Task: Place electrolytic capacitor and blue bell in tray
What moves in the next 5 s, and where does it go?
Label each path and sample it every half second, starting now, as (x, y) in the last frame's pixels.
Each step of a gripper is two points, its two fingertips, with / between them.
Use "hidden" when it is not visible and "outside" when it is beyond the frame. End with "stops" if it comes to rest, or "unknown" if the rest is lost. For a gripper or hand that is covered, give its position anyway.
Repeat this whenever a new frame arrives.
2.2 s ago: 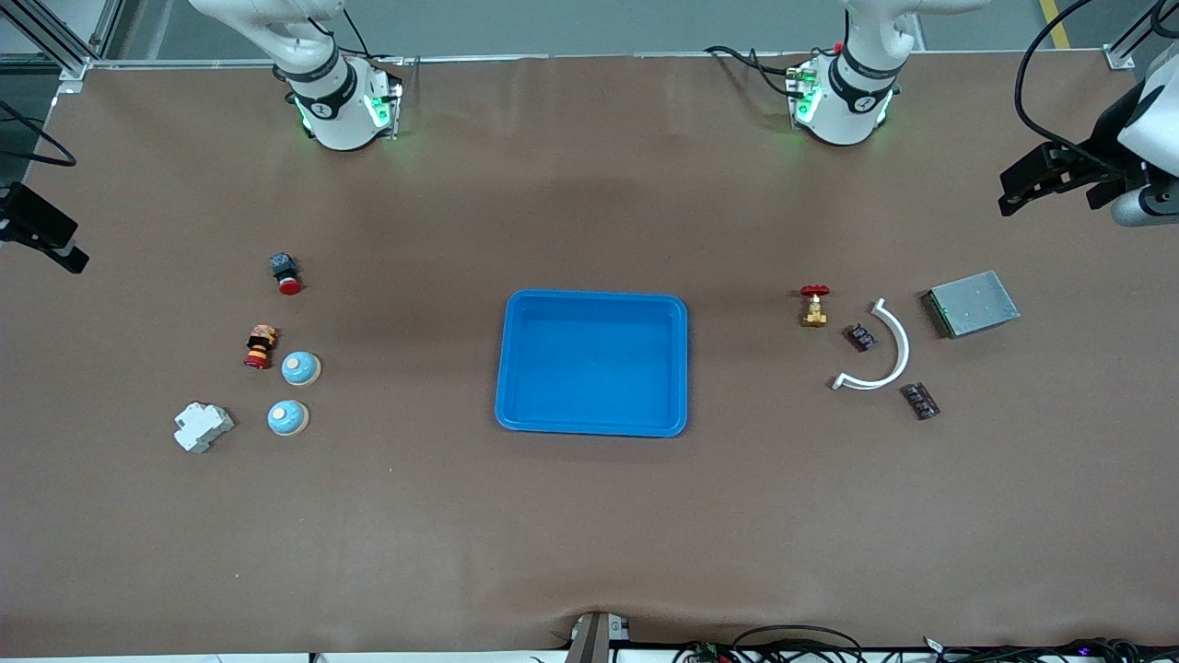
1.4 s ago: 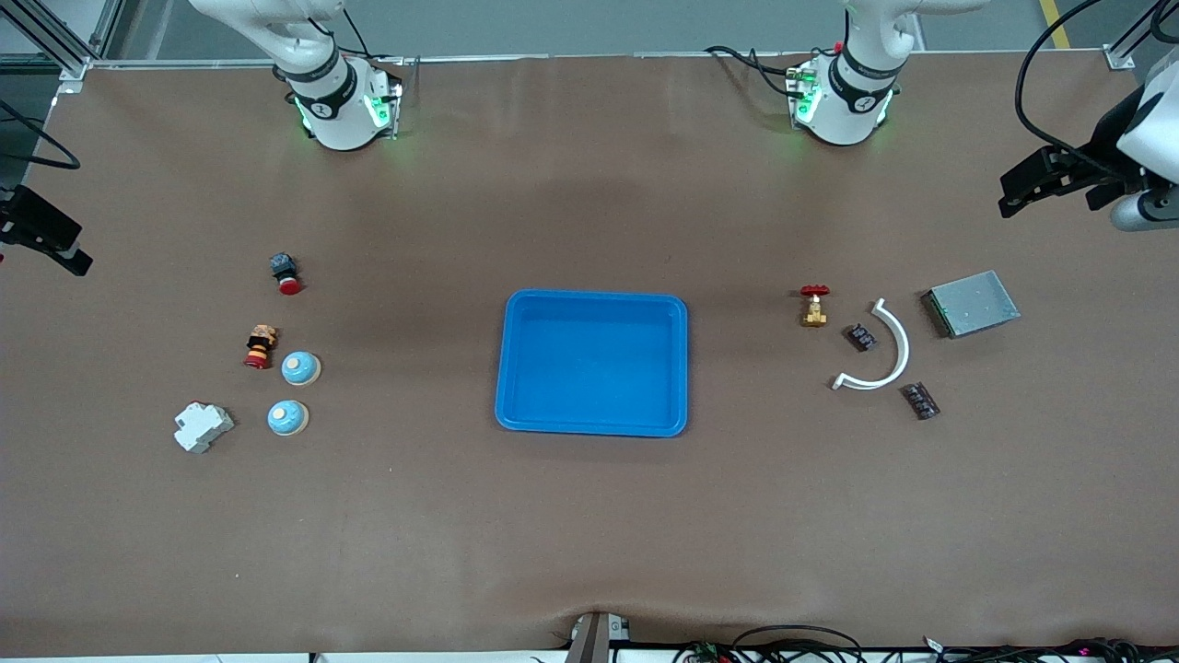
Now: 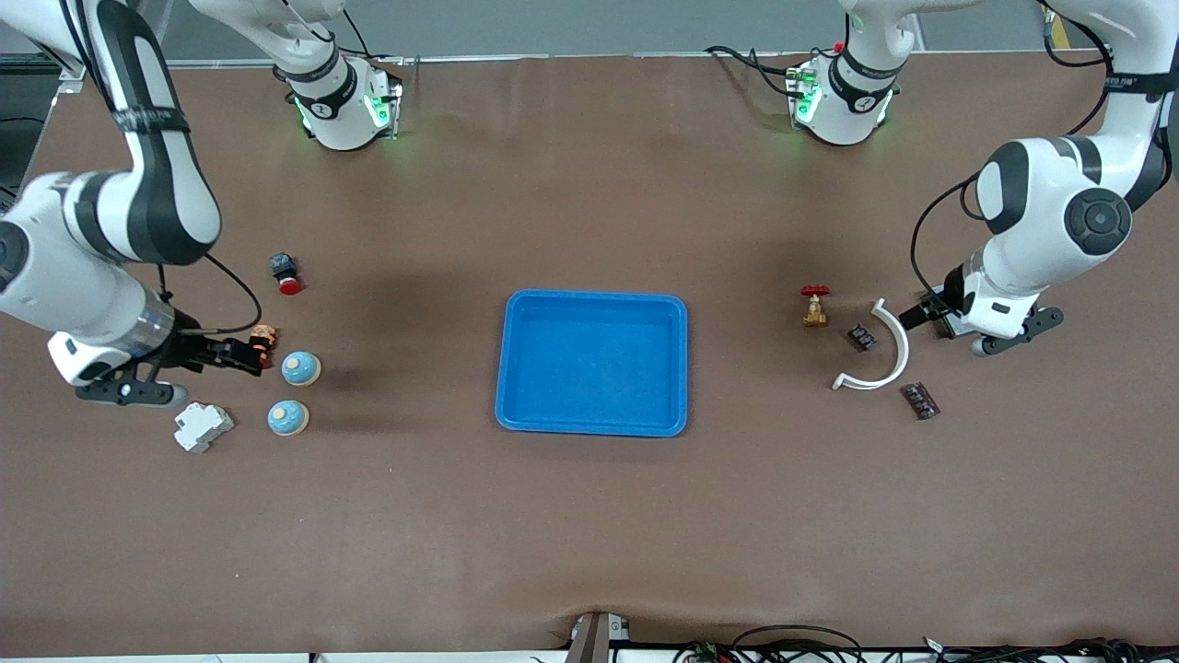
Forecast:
blue bell: (287, 418) (287, 418) (287, 418) (287, 418) (287, 418) (287, 418) (291, 418) (334, 413) (448, 383) (529, 367) (541, 373)
black electrolytic capacitor: (858, 337) (858, 337) (858, 337) (858, 337) (861, 342) (859, 353) (777, 348) (689, 348) (649, 360) stops
robot's left gripper: (906, 324)/(950, 303) (877, 346)/(910, 323) (845, 349)/(870, 331) (848, 347)/(867, 333) (848, 345)/(860, 336) (856, 358)/(869, 348) (769, 346)/(782, 335) (684, 345)/(696, 331) (646, 355)/(656, 340) (635, 346)/(644, 332) (651, 368)/(674, 331)
robot's right gripper: (204, 368)/(258, 370) (229, 390)/(280, 392) (247, 410)/(295, 412) (247, 424)/(295, 425) (254, 424)/(301, 425) (259, 423)/(305, 424) (272, 426)/(305, 425) (317, 418)/(351, 420) (440, 383)/(472, 395) (522, 354)/(552, 369) (516, 372)/(545, 388)

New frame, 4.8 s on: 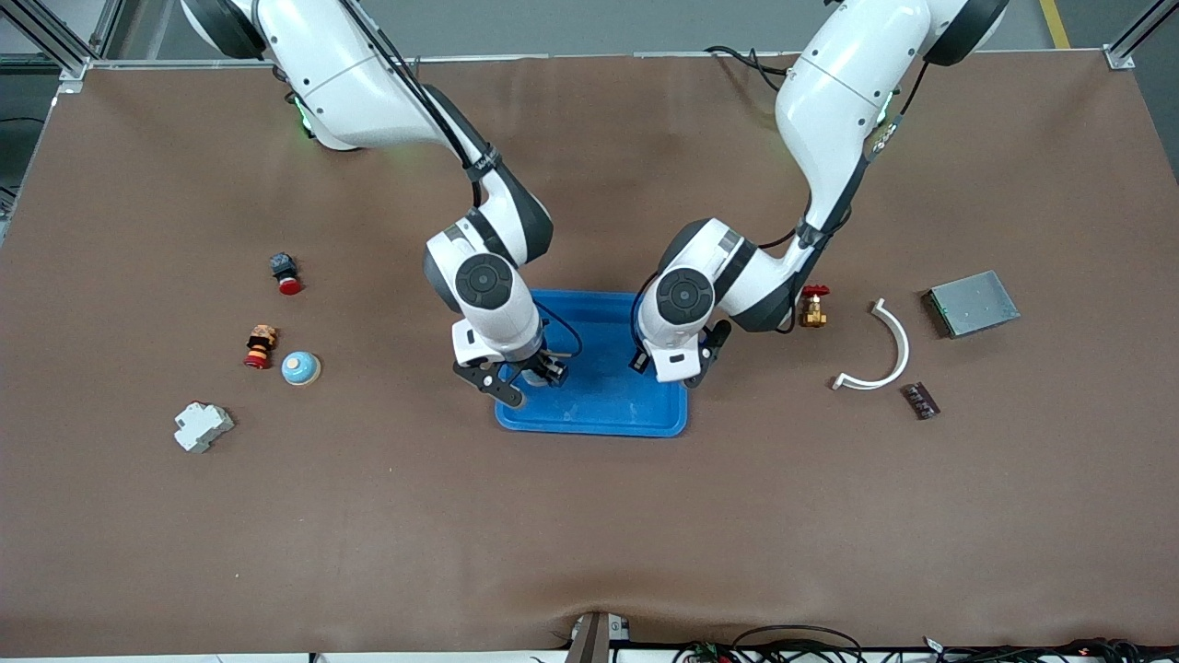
black electrolytic capacitor: (919, 400) (919, 400) (919, 400) (919, 400) (919, 400) (919, 400) (919, 400) (877, 407) (814, 418) (760, 428) (697, 421)
robot's left gripper: (640, 357)/(656, 330) (710, 389)/(735, 344) (857, 413)/(889, 370) (903, 414)/(938, 380) (898, 413)/(930, 390) (908, 406)/(935, 385) (915, 398)/(927, 388) (891, 410)/(903, 399) (804, 415)/(812, 401) (755, 429)/(761, 413) (685, 424)/(690, 408)
robot's right gripper: (523, 364)/(552, 380) (519, 378)/(547, 394) (511, 384)/(548, 405) (521, 370)/(563, 393) (506, 359)/(553, 381) (391, 416)/(445, 423) (315, 401)/(366, 401) (245, 401)/(296, 396) (215, 403)/(267, 397) (240, 388)/(289, 384) (265, 382)/(310, 379)

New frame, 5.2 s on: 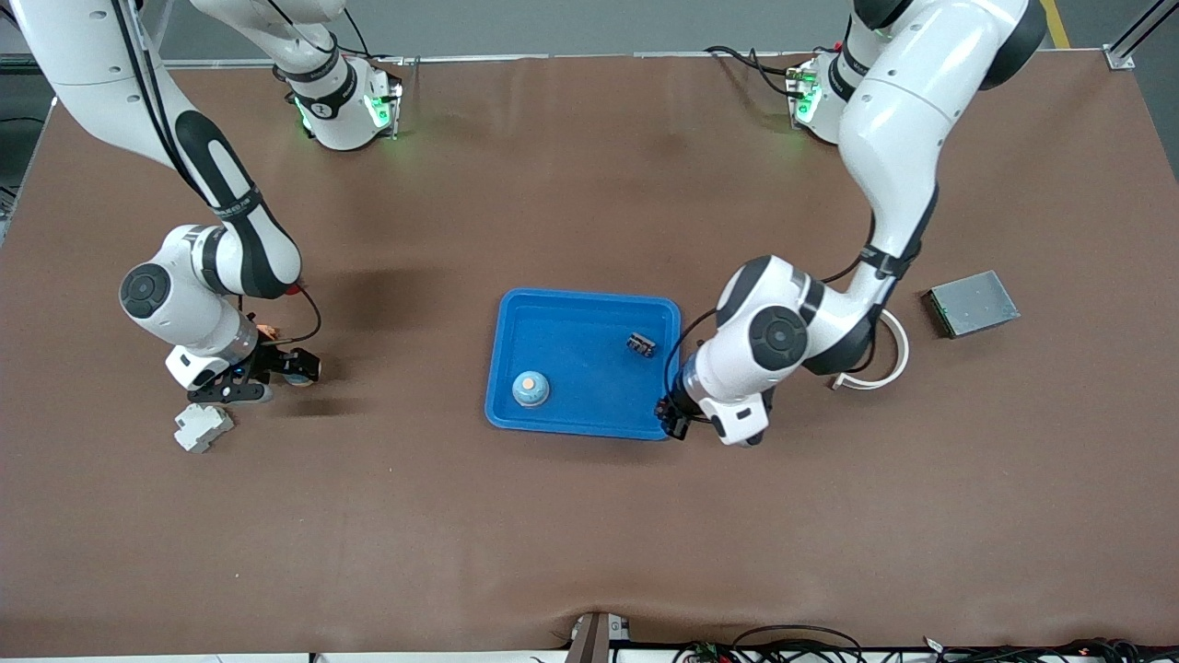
blue bell: (300, 368) (303, 368) (318, 366) (344, 363) (430, 330) (511, 313) (529, 327) (533, 340) (537, 346) (541, 339) (547, 334)
black electrolytic capacitor: (672, 416) (648, 402) (638, 395) stops
robot's left gripper: (664, 417)/(669, 402) (631, 397)/(637, 383) (629, 409)/(643, 378) (676, 438)/(701, 393) (789, 416)/(831, 374) (892, 382)/(945, 348) (965, 351)/(1025, 324) (1015, 331)/(1085, 312) (1044, 288)/(1117, 267) (1084, 240)/(1168, 224) (1082, 207)/(1164, 199)
robot's right gripper: (268, 379)/(313, 377) (279, 371)/(324, 367) (296, 374)/(327, 371) (320, 373)/(352, 371) (411, 328)/(444, 336) (503, 295)/(535, 306) (523, 329)/(553, 341) (519, 342)/(549, 354) (516, 340)/(545, 351) (522, 337)/(552, 347) (525, 329)/(563, 341)

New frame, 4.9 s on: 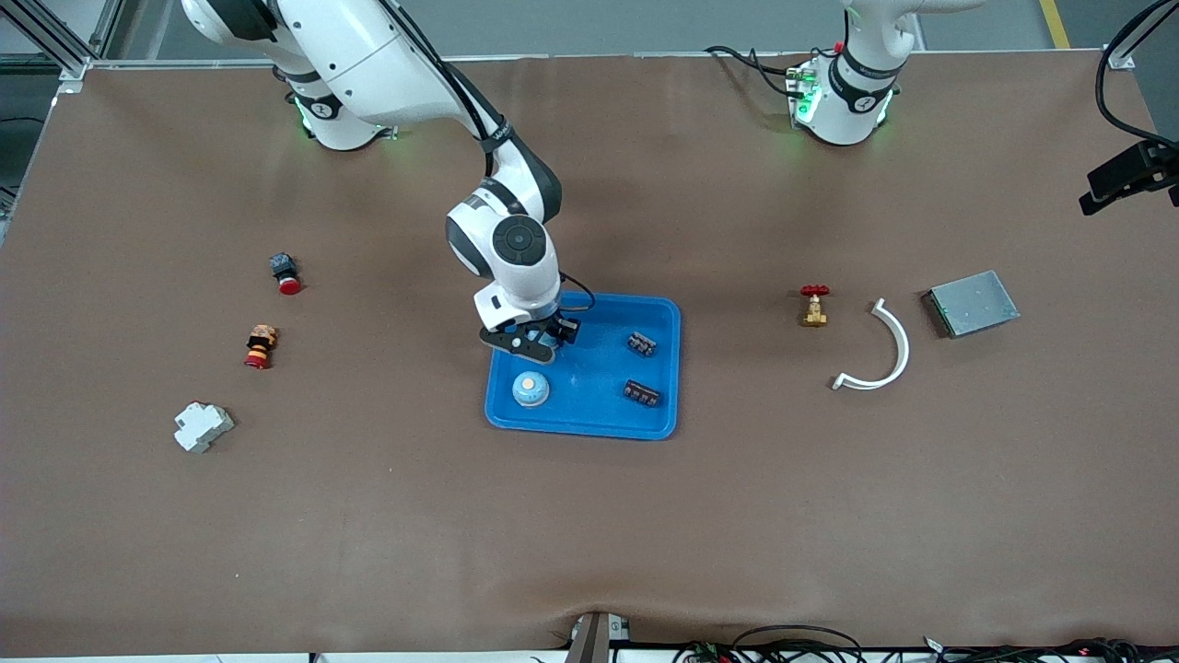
robot's left gripper: (1085, 209)/(1168, 200) (1076, 207)/(1158, 200) (1059, 201)/(1141, 196) (1021, 205)/(1101, 200) (1005, 207)/(1086, 204) (1018, 185)/(1101, 181) (1010, 186)/(1092, 182) (1013, 185)/(1095, 181) (1009, 186)/(1090, 182) (1013, 169)/(1096, 165) (1016, 158)/(1099, 154)
robot's right gripper: (529, 330)/(560, 340) (520, 333)/(564, 348) (474, 364)/(525, 375) (340, 404)/(397, 399) (151, 379)/(213, 369) (82, 337)/(156, 327) (30, 291)/(114, 289) (10, 293)/(99, 292) outside/(78, 273) outside/(65, 275) outside/(58, 276)

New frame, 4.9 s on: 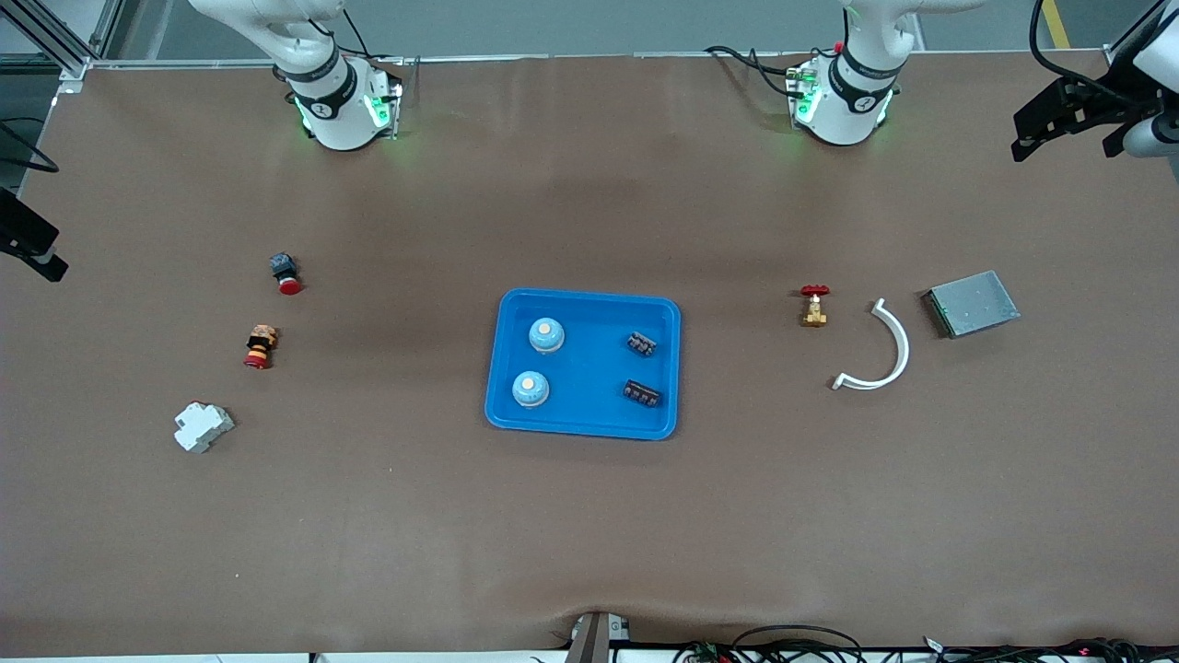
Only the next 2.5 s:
robot's left gripper: (1017, 156)/(1101, 152) (1016, 172)/(1099, 169) (1023, 181)/(1105, 177) stops

